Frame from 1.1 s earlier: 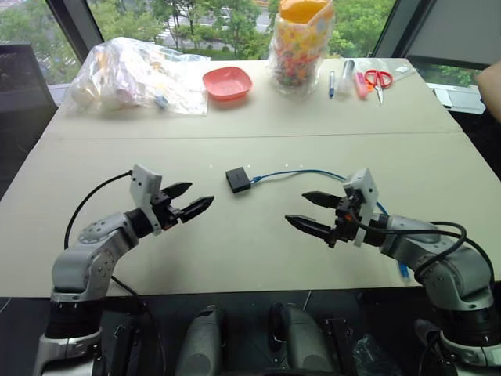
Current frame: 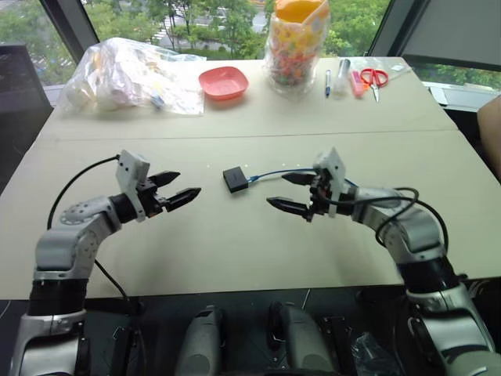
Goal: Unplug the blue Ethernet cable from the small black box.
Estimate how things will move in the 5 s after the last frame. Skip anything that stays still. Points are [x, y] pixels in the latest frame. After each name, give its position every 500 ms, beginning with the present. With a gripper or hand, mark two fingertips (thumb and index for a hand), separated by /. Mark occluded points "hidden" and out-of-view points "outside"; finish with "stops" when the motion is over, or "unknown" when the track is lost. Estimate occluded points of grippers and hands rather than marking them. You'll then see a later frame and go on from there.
small black box: [236, 180] [232, 180] [231, 174] [233, 139] [239, 141] [232, 129] [240, 133] [240, 132] [240, 131] [211, 125] [252, 146]
blue Ethernet cable: [354, 189] [350, 190] [349, 196] [344, 183] [348, 183] [344, 180] [352, 173] [352, 172] [355, 171] [431, 141] [415, 170]
left gripper: [180, 173]/[201, 189] [170, 192]/[189, 210] [168, 162]/[189, 176] [229, 135]/[229, 140] [237, 136]/[236, 141] [232, 122]/[232, 127] [240, 125]/[240, 130] [241, 123]/[240, 128] [240, 121]/[239, 127] [209, 118]/[210, 124] [249, 139]/[252, 147]
right gripper: [281, 175]/[266, 199] [250, 171]/[243, 194] [246, 177]/[246, 181] [249, 144]/[249, 149] [254, 147]/[254, 154] [279, 145]/[258, 153] [257, 141]/[253, 142] [259, 139]/[254, 139] [261, 135]/[256, 134] [343, 106]/[338, 107] [334, 152]/[325, 155]
human hand: outside outside outside outside outside [432, 331]/[445, 327] [439, 334]/[456, 328] [456, 338]/[470, 338] [456, 341]/[471, 338] outside outside

